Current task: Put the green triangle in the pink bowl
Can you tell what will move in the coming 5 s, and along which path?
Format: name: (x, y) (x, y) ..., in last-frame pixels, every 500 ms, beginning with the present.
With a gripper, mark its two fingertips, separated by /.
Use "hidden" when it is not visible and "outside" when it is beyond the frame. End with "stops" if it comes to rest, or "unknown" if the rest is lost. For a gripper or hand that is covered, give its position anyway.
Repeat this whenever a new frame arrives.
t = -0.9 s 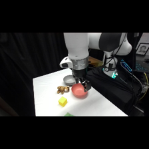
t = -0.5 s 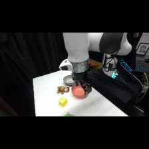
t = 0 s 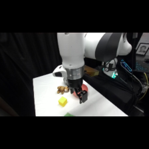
green soft triangle: (69, 116) (69, 116) (69, 116) hidden hidden hidden hidden hidden hidden (66, 108) (66, 101)
gripper: (72, 92)/(81, 102) (67, 100)/(75, 110) (66, 105)/(73, 116) (65, 109)/(71, 120) (66, 112)/(72, 123) (67, 115)/(72, 126) (68, 119)/(70, 123) (70, 120)/(71, 123) (71, 118)/(73, 121) (69, 110)/(71, 113) (67, 98)/(69, 101)

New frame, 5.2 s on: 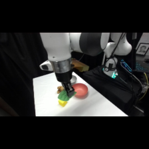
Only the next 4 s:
green soft triangle: (66, 95) (70, 83) (75, 79) (77, 80) (77, 83) (79, 86) (79, 90) stops
gripper: (68, 93)/(69, 95) (71, 82)/(72, 83) (75, 78)/(76, 79) (77, 79)/(78, 80) (78, 82)/(79, 83) (79, 84)/(80, 86) (78, 83)/(81, 88) (79, 81)/(82, 86) (78, 76)/(82, 81)

